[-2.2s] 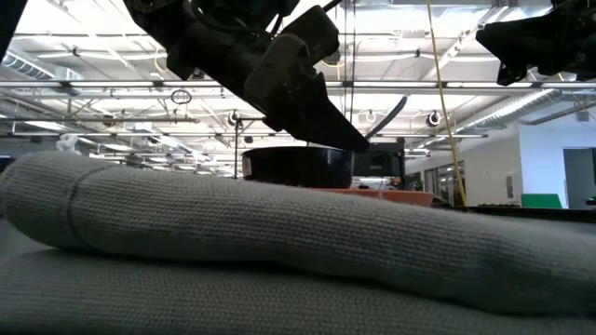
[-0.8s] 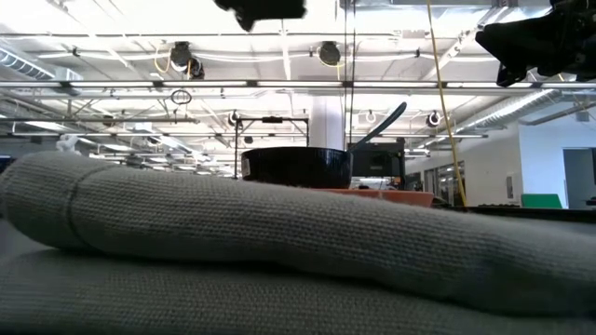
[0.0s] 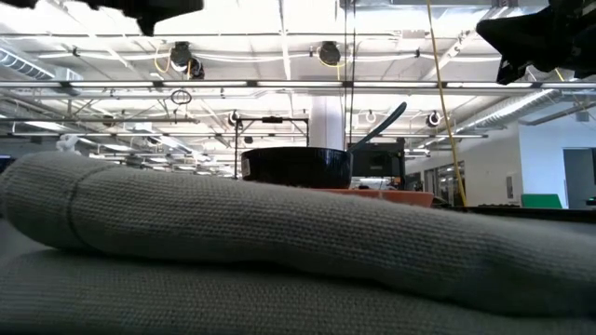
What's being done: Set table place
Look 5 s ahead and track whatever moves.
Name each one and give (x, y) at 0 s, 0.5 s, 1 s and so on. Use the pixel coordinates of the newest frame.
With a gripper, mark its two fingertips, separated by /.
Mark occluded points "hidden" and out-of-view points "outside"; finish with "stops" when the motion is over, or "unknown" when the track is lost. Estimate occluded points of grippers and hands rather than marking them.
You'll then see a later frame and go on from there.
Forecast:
left gripper: (199, 0)/(202, 6) (180, 27)/(182, 31) (165, 38)/(167, 41) (145, 46)/(147, 48) (141, 60)/(143, 62) (142, 64)/(144, 67) (143, 69)/(145, 72) (143, 71)/(145, 74) (144, 71)/(146, 74) (143, 72)/(145, 75) (142, 79)/(144, 81)
right gripper: (482, 23)/(477, 29) (472, 46)/(469, 51) (467, 55)/(463, 60) (470, 47)/(468, 51) (470, 47)/(468, 50) (470, 45)/(468, 49) (470, 44)/(468, 48) (471, 42)/(468, 45) stops

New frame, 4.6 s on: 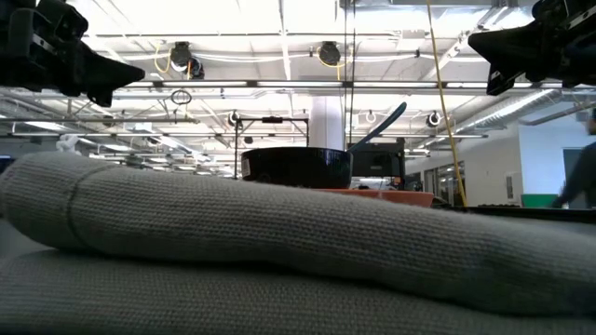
left gripper: (143, 73)/(144, 75) (142, 80)/(143, 83) (143, 87)/(144, 90) stops

